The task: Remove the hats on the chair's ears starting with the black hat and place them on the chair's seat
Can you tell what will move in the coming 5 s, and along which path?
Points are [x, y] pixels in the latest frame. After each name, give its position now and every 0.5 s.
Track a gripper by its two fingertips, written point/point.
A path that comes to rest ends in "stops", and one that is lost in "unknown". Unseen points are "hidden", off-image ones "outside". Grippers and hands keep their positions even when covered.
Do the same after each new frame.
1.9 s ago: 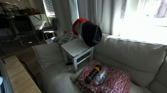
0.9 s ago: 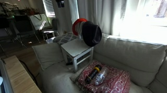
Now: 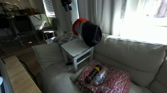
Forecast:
black hat: [92, 34] [92, 34] [92, 34] [92, 34] [92, 34] [92, 34] [93, 33] [95, 32] [103, 25] [103, 25] [78, 30]
gripper: [71, 10]/[67, 12] [79, 14]/[74, 17] [84, 18]/[79, 20] [86, 19]/[81, 22] [88, 22]/[85, 24] [88, 24]/[84, 25] [87, 25]/[86, 25] [91, 23]/[90, 23] [101, 13]/[101, 13] [97, 10]/[97, 10] [75, 17]/[75, 17]

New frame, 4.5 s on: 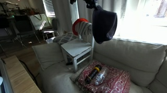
black hat: [104, 25] [79, 30] [62, 31] [64, 33] [66, 34] [68, 36] [69, 39] [72, 40] stops
gripper: [98, 9]/[98, 10] [77, 17]/[76, 17] [63, 21]/[63, 21] [61, 23]/[61, 23] [66, 26]/[66, 26] [72, 30]/[72, 30] [75, 39]/[75, 38] [75, 41]/[75, 41] [75, 41]/[76, 39] [76, 32]/[77, 28] [74, 22]/[73, 17]

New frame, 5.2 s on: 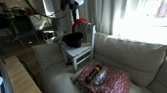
red hat: [80, 27] [80, 26] [79, 25] [78, 24] [74, 19] [70, 14] [69, 18] [69, 19] [69, 19] [69, 24] [71, 27]
gripper: [75, 22]/[74, 17] [79, 23]/[77, 18] [80, 22]/[79, 20] [79, 20]/[79, 20] [75, 14]/[75, 14] [71, 6]/[71, 6] [69, 8]/[69, 8] [68, 9]/[68, 9] [66, 8]/[66, 8] [66, 14]/[66, 14] [67, 17]/[67, 18]

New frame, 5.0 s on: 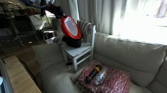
red hat: [71, 27] [71, 30] [71, 32] [71, 34] [71, 34] [70, 35] [70, 36] stops
gripper: [67, 17]/[67, 18] [67, 18]/[67, 18] [66, 23]/[66, 23] [65, 26]/[65, 27] [64, 28]/[64, 28] [64, 30]/[64, 30] [63, 32]/[61, 33] [63, 29]/[59, 31] [65, 18]/[61, 19] [68, 3]/[63, 4] outside

